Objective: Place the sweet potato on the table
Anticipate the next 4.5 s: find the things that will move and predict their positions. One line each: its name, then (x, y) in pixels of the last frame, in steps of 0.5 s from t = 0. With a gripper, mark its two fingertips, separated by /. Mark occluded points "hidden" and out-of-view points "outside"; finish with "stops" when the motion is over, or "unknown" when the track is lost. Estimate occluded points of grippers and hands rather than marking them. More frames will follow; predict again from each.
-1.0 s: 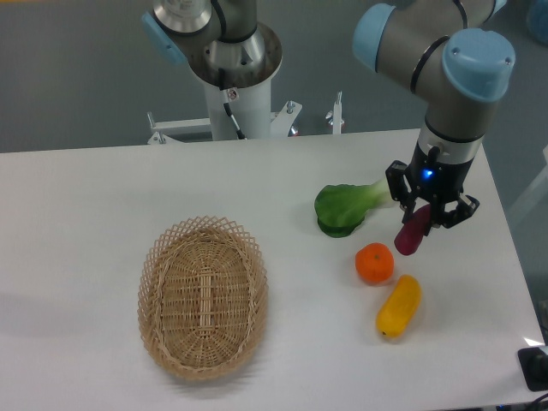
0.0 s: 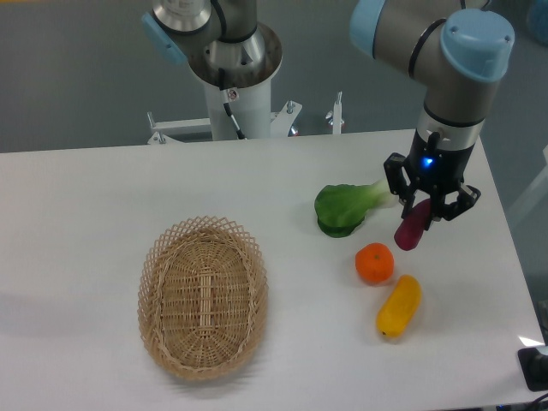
purple sweet potato: (415, 223) (390, 249) (356, 293) (338, 314) (328, 321) (326, 319) (328, 326) stops
gripper: (418, 222)/(411, 219) (392, 245)/(384, 243) (346, 306)/(339, 304) (334, 318)/(328, 316) (331, 317)/(325, 314) (330, 315)/(324, 312) (351, 321)/(308, 302) (357, 317)/(310, 302) (414, 300)/(359, 289) (457, 257)/(404, 236)

